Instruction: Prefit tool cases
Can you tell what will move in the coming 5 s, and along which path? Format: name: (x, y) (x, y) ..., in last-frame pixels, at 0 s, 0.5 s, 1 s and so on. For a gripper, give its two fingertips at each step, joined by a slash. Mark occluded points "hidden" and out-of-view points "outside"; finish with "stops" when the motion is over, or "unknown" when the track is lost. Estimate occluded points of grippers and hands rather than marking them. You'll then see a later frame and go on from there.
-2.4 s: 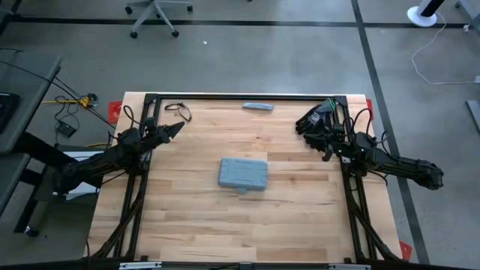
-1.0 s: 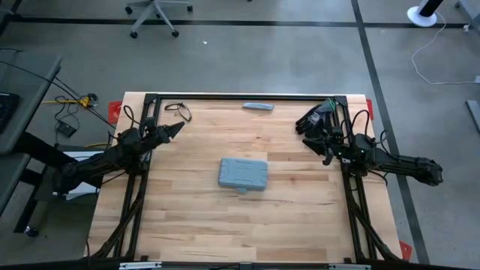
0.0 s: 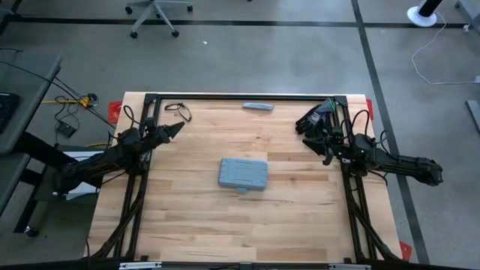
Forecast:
blue-gray plastic tool case: (243, 174) (243, 174) (243, 174) (243, 174) (243, 174) (243, 174) (243, 174) (243, 174) (240, 170) (233, 163) (224, 159)
robot's left gripper: (184, 123)/(184, 123) (184, 123)/(184, 123) (184, 123)/(184, 123) (184, 123)/(184, 123) (184, 122)/(184, 122) (186, 127)/(187, 128) (192, 134)/(192, 135) (218, 151)/(218, 151) (244, 167)/(244, 167) (225, 151)/(225, 151) (222, 166)/(222, 166)
robot's right gripper: (303, 140)/(303, 140) (303, 140)/(303, 140) (303, 140)/(303, 140) (303, 140)/(303, 140) (303, 140)/(303, 140) (303, 140)/(303, 140) (300, 140)/(300, 140) (294, 144)/(294, 144) (293, 148)/(293, 148) (293, 153)/(293, 153) (294, 154)/(294, 154)

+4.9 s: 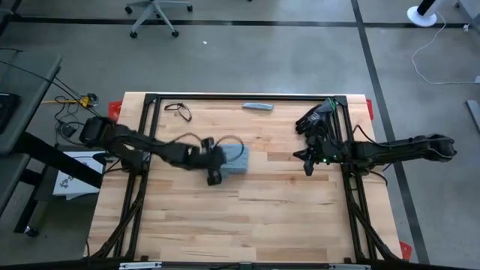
robot's left gripper: (224, 162)/(224, 162) (218, 175)/(219, 179) (222, 173)/(224, 181) (224, 170)/(226, 177) (227, 174)/(227, 180) (226, 176)/(225, 182) (221, 170)/(221, 176) (218, 168)/(218, 169) (221, 167)/(221, 167) (224, 161)/(224, 161) (206, 145)/(206, 145)

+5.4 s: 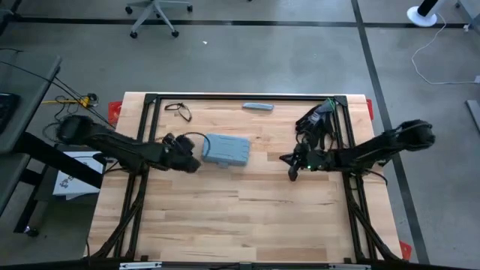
blue-gray plastic tool case: (226, 150) (230, 154) (234, 158) (238, 162) (241, 167) (244, 173) (245, 175) (245, 175) (245, 173) (245, 169) (241, 165)
robot's left gripper: (193, 147)/(193, 147) (198, 147)/(198, 147) (209, 152)/(209, 152) (217, 166)/(217, 166) (219, 178)/(219, 178) (220, 183)/(220, 183) (222, 180)/(222, 180) (222, 181)/(222, 181) (222, 179)/(222, 179) (222, 170)/(222, 170) (228, 159)/(228, 159)
robot's right gripper: (279, 157)/(279, 157) (259, 154)/(259, 154) (254, 158)/(254, 158) (261, 171)/(261, 171) (273, 177)/(273, 177) (269, 180)/(269, 180) (270, 180)/(270, 180) (269, 180)/(269, 180) (269, 179)/(269, 179) (269, 175)/(269, 175) (266, 168)/(266, 168)

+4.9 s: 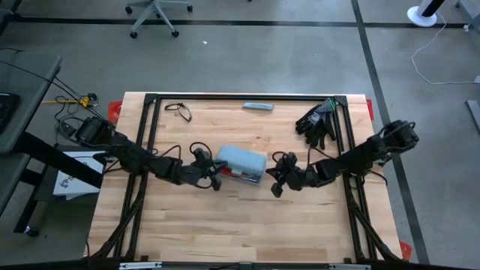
blue-gray plastic tool case: (241, 165) (241, 166) (241, 166) (240, 167) (242, 169) (244, 167) (247, 163) (249, 158) (252, 154) (250, 150) (247, 146)
robot's left gripper: (228, 162)/(228, 162) (233, 168)/(233, 168) (216, 174)/(216, 174) (217, 166)/(217, 166) (219, 170)/(219, 170) (222, 170)/(222, 170) (222, 161)/(222, 161) (226, 153)/(226, 153) (232, 141)/(232, 141) (231, 134)/(231, 134) (231, 135)/(231, 135)
robot's right gripper: (266, 170)/(266, 170) (265, 172)/(265, 172) (264, 180)/(264, 180) (263, 179)/(263, 179) (264, 179)/(264, 179) (267, 174)/(267, 174) (267, 168)/(267, 168) (264, 162)/(264, 162) (261, 148)/(261, 148) (256, 134)/(256, 134) (254, 121)/(254, 121)

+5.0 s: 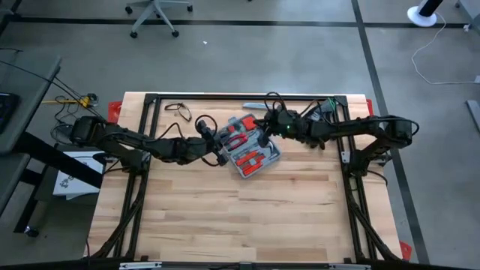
robot's left gripper: (231, 135)/(231, 135) (231, 135)/(231, 135) (233, 144)/(233, 144) (232, 143)/(232, 143) (235, 149)/(235, 149) (240, 150)/(240, 150) (240, 151)/(240, 151) (242, 150)/(242, 150) (242, 151)/(242, 151) (242, 140)/(242, 140) (237, 132)/(237, 133)
robot's right gripper: (254, 121)/(254, 121) (255, 123)/(255, 123) (270, 145)/(270, 145) (270, 162)/(270, 162) (267, 173)/(267, 173) (263, 157)/(263, 157) (286, 132)/(286, 132) (291, 129)/(291, 129) (290, 131)/(290, 131) (287, 140)/(287, 140) (277, 138)/(277, 137)

